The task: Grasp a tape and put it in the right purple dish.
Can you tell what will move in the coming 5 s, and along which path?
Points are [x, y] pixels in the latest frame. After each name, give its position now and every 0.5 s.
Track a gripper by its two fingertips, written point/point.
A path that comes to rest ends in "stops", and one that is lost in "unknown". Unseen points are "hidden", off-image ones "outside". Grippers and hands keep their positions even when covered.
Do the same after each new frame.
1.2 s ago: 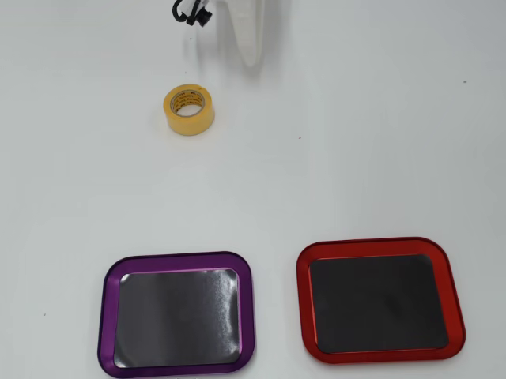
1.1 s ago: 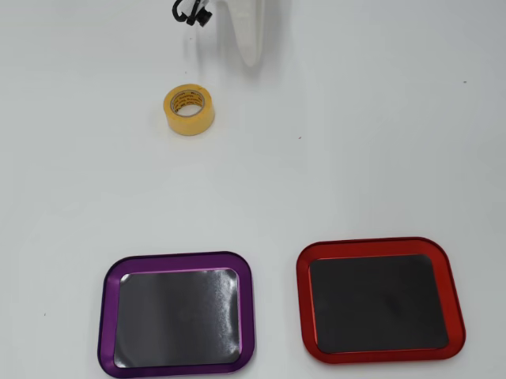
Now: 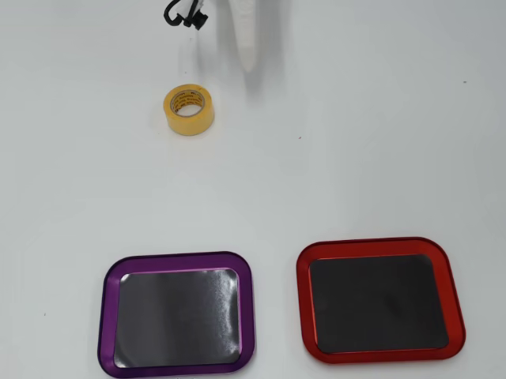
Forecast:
yellow tape roll: [189, 110] [189, 110] [190, 109] [194, 108] [197, 103] [206, 76] [237, 98] [221, 214] [197, 286] [203, 318] [205, 324]
white robot gripper: [247, 70]/[251, 68] [218, 68]/[223, 65] [197, 92]/[203, 77] [201, 105]/[205, 85] [200, 104]/[204, 89] [206, 80]/[209, 73] [236, 111]/[238, 100] [222, 217]/[225, 198] [196, 263]/[203, 237] [195, 241]/[207, 204] [213, 50]/[221, 41]

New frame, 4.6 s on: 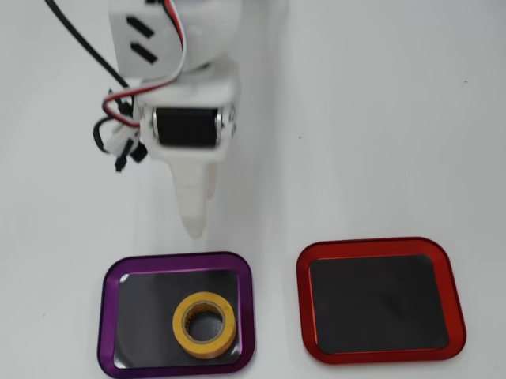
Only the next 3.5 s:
white robot gripper: [195, 236]/[208, 197] [217, 3]/[224, 2] [226, 26]/[237, 22] [234, 42]/[244, 38] [240, 53]/[246, 49] [244, 62]/[248, 58] stops

